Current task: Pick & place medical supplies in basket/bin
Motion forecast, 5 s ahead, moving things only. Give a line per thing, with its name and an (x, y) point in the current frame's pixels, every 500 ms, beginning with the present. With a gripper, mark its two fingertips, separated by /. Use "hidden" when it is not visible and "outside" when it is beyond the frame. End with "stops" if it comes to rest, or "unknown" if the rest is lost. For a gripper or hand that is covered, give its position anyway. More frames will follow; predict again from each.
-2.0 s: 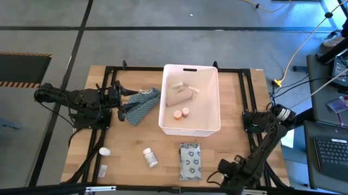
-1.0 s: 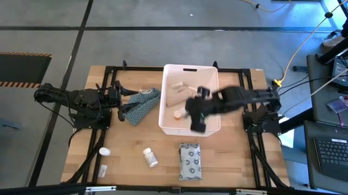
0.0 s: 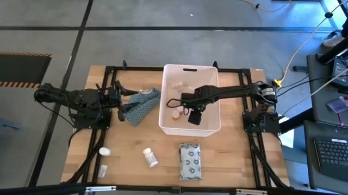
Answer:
white plastic bin: (190, 100) (190, 100) (190, 100) (196, 101) (200, 102) stops
orange-capped bottle: (176, 115) (176, 115) (176, 115) (180, 116) (184, 117) stops
small bottle with pink label: (181, 110) (180, 109) (180, 109) (184, 110) (187, 111) stops
tan bandage roll: (178, 98) (178, 98) (178, 98) (183, 99) (186, 100) stops
robot's left gripper: (139, 93)/(141, 102) (139, 93)/(141, 102) (139, 93)/(141, 102) (139, 93)/(141, 102) (139, 93)/(141, 102) (139, 93)/(141, 102) (139, 93)/(141, 102) (139, 93)/(141, 102) (139, 93)/(141, 102) (141, 101)/(140, 111) (144, 104)/(144, 114)
robot's right gripper: (195, 114)/(196, 108) (196, 116)/(198, 110) (197, 116)/(199, 111) (200, 122)/(205, 118) (206, 123)/(211, 120) (204, 123)/(210, 120) (204, 124)/(212, 119) (201, 116)/(207, 108) (221, 127)/(225, 117) (234, 157)/(230, 145) (236, 162)/(231, 152)

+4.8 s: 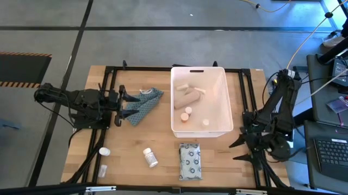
robot's left gripper: (141, 101)/(140, 111) (153, 112)/(152, 122) (154, 134)/(150, 143) (151, 146)/(146, 154) (150, 154)/(144, 161) (149, 154)/(143, 161) (147, 151)/(141, 158) (147, 150)/(141, 158) (148, 148)/(140, 159) stops
robot's right gripper: (233, 158)/(229, 147) (240, 165)/(234, 155) (235, 159)/(230, 148) (233, 154)/(229, 144) (232, 152)/(229, 142) (231, 150)/(228, 140) stops

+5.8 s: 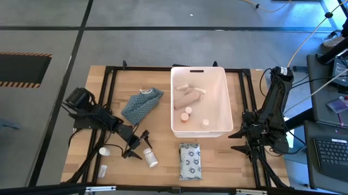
large white labelled pill bottle: (150, 158) (150, 158) (150, 158) (150, 158) (151, 158) (151, 158) (151, 158) (152, 157) (155, 154) (161, 147) (167, 132)
robot's left gripper: (152, 149)/(143, 159) (153, 149)/(143, 159) (153, 149)/(144, 158) (153, 150)/(144, 158) (152, 150)/(145, 157) (152, 151)/(145, 157) (151, 151)/(145, 157) (151, 151)/(145, 157) (152, 151)/(146, 157) (160, 140)/(157, 147) (164, 126)/(161, 134)

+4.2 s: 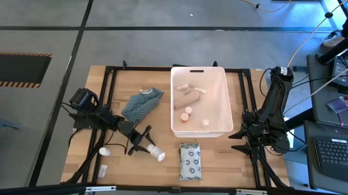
large white labelled pill bottle: (156, 153) (165, 143) (173, 122) (190, 103) (203, 100) (204, 106) hidden hidden hidden hidden hidden
robot's left gripper: (156, 147)/(151, 153) (162, 137)/(159, 144) (167, 113)/(166, 122) (185, 96)/(183, 104) (203, 94)/(198, 100) (202, 102)/(197, 106) (199, 105)/(192, 106) (197, 113)/(191, 110) stops
robot's right gripper: (231, 147)/(229, 137) (231, 147)/(229, 137) (232, 151)/(229, 142) (235, 157)/(230, 148) stops

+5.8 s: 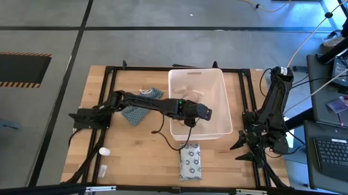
robot's left gripper: (206, 108)/(198, 105) (198, 85)/(194, 93) (153, 92)/(155, 102) (140, 116)/(141, 125) (125, 129)/(123, 138) (120, 137)/(119, 147) (113, 141)/(112, 150) (107, 145)/(108, 154) (103, 145)/(104, 154) stops

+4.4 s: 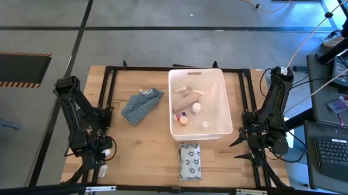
plain white pill bottle: (105, 152) (105, 152) (106, 151) (113, 149) (139, 140) (168, 125) (188, 115) (195, 115) (195, 120) stops
robot's left gripper: (103, 145)/(104, 154) (104, 145)/(105, 154) (103, 146)/(104, 153) (107, 147)/(108, 153) (136, 138)/(137, 143) (162, 117)/(161, 123) (183, 105)/(183, 111) (194, 112)/(193, 118) (193, 117)/(191, 122) (193, 117)/(191, 123) (192, 111)/(190, 118)

